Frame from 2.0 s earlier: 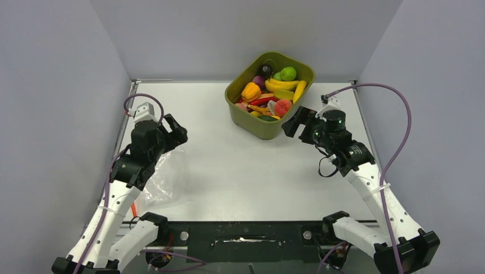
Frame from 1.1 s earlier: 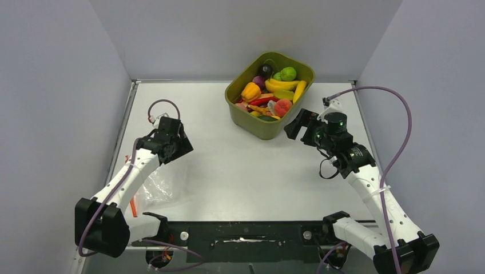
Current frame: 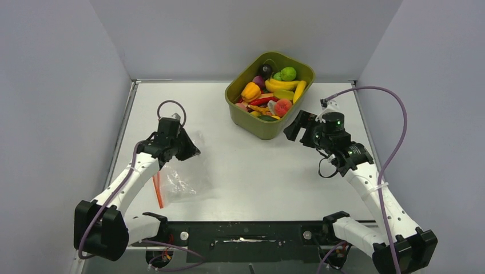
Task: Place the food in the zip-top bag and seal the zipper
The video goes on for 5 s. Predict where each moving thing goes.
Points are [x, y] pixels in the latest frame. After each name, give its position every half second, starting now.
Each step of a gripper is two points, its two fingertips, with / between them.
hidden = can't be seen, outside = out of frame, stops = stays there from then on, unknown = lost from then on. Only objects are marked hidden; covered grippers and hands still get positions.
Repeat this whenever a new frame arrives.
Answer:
clear zip-top bag with orange zipper: [181, 170] [198, 162] [209, 155] [211, 152] [215, 149] [229, 146] [237, 137] [244, 141] [244, 142] [240, 140] [237, 138]
robot's left gripper: [200, 151]/[200, 151] [210, 140]/[210, 140] [213, 135]/[213, 135] [213, 133]/[213, 133] [213, 133]/[213, 132] [203, 135]/[210, 136] [198, 148]/[206, 160] [199, 154]/[205, 168] [205, 161]/[210, 177] [205, 163]/[209, 173] [206, 160]/[210, 169]
robot's right gripper: [284, 131]/[303, 136] [253, 141]/[265, 141] [221, 155]/[228, 152] [220, 161]/[229, 155] [226, 161]/[227, 161] [242, 144]/[242, 144] [251, 128]/[251, 128] [254, 121]/[254, 121] [252, 113]/[252, 113] [252, 109]/[252, 109] [249, 110]/[249, 110]

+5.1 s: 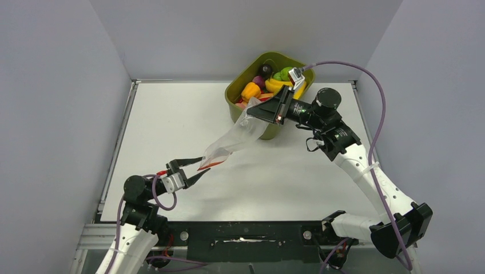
clear zip-top bag with orange zipper: [236, 137] [236, 138] [235, 139] [235, 142] [230, 151] [216, 152] [207, 146] [210, 157] [210, 155] [216, 156] [214, 148]
robot's left gripper: [206, 159]/[210, 166] [206, 160]/[209, 167] [206, 159]/[209, 166] [208, 159]/[209, 161] [204, 163]/[204, 163] [196, 159]/[196, 159] [190, 149]/[190, 149] [198, 148]/[198, 148] [201, 150]/[201, 150] [207, 153]/[208, 153] [202, 141]/[209, 142]
robot's right gripper: [248, 111]/[248, 111] [246, 112]/[246, 112] [247, 112]/[247, 112] [244, 114]/[244, 114] [245, 117]/[252, 121] [250, 122]/[263, 123] [233, 137]/[246, 131] [209, 155]/[217, 147] [209, 154]/[211, 151] [232, 137]/[232, 137] [226, 139]/[226, 139]

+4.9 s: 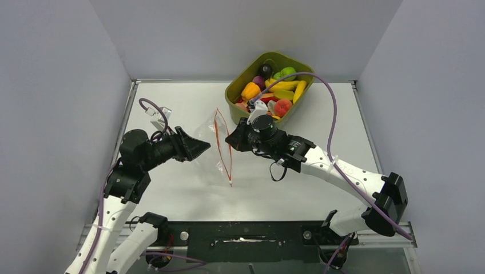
clear zip-top bag with orange zipper: [213, 149] [217, 142] [217, 142] [208, 140] [212, 148] [210, 155] stops
robot's left gripper: [202, 143]/[209, 143] [204, 140]/[211, 140] [213, 137]/[216, 137] [203, 125]/[203, 125] [203, 142]/[203, 142] [203, 147]/[203, 147] stops
robot's right gripper: [227, 139]/[227, 139] [223, 134]/[223, 134] [223, 133]/[223, 133] [236, 142]/[236, 142] [235, 147]/[237, 147] [230, 122]/[243, 119] [252, 104]/[269, 99] [264, 105]/[283, 96] [273, 107]/[291, 98] stops

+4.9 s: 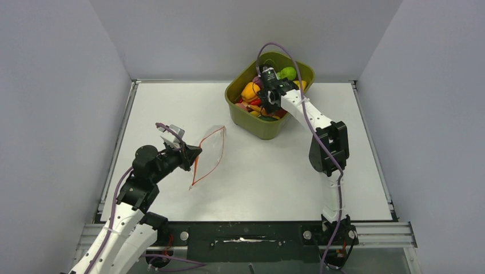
pink-orange peach: [278, 108] [280, 107] [279, 118] [244, 135] [221, 143] [223, 147] [224, 150] [224, 150] [207, 159] [197, 160] [194, 162]
robot's right gripper: [275, 109]/[290, 101] [277, 103]/[295, 98] [270, 115]/[288, 110] [236, 135]/[249, 131] [216, 143]/[228, 138] [215, 147]/[229, 143] [217, 147]/[231, 144] [216, 148]/[231, 144] [213, 150]/[230, 145] [223, 137]/[231, 134] [247, 99]/[259, 98]

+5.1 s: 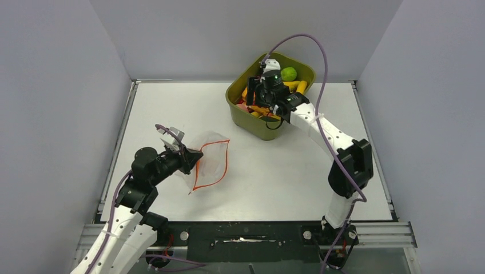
clear zip-top bag with orange zipper: [203, 161] [202, 161] [202, 162] [202, 162] [202, 162] [203, 161] [207, 157] [209, 157] [212, 157] [215, 157] [215, 160]
pink-orange peach: [193, 163] [193, 163] [193, 163] [193, 163] [193, 163] [195, 162] [200, 161] [202, 162] [206, 163] [210, 165] [206, 171]
yellow-orange bell pepper: [251, 92] [251, 92] [251, 92] [251, 92] [256, 90] [259, 93] [256, 105] [239, 125] [228, 140] [223, 150] [223, 159]
robot's left gripper: [202, 152]/[202, 152] [202, 153]/[202, 153] [201, 152]/[201, 152] [201, 152]/[201, 152] [201, 152]/[201, 152] [201, 152]/[201, 152] [204, 144]/[204, 144] [207, 142]/[207, 142] stops
robot's right gripper: [248, 97]/[262, 97] [249, 92]/[267, 97] [243, 88]/[259, 95] [246, 89]/[258, 94] [251, 90]/[264, 94] [260, 84]/[274, 87] [256, 102]/[270, 98] [235, 132]/[244, 116] [222, 153]/[227, 132] [221, 158]/[225, 139] [222, 161]/[228, 138]

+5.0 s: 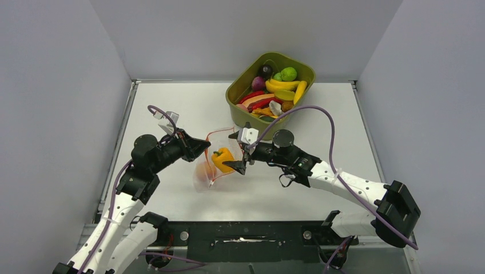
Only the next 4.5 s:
robot's left gripper: [210, 142]/[210, 142] [210, 143]/[210, 143] [208, 145]/[208, 145] [207, 153]/[207, 153] stops
robot's right gripper: [222, 161]/[228, 138] [220, 157]/[227, 134] [236, 121]/[250, 106] [258, 95]/[272, 89] [272, 98]/[288, 88] [275, 102]/[291, 89] [281, 102]/[293, 91] [283, 102]/[290, 96] [283, 97]/[290, 92] [281, 96]/[289, 92]

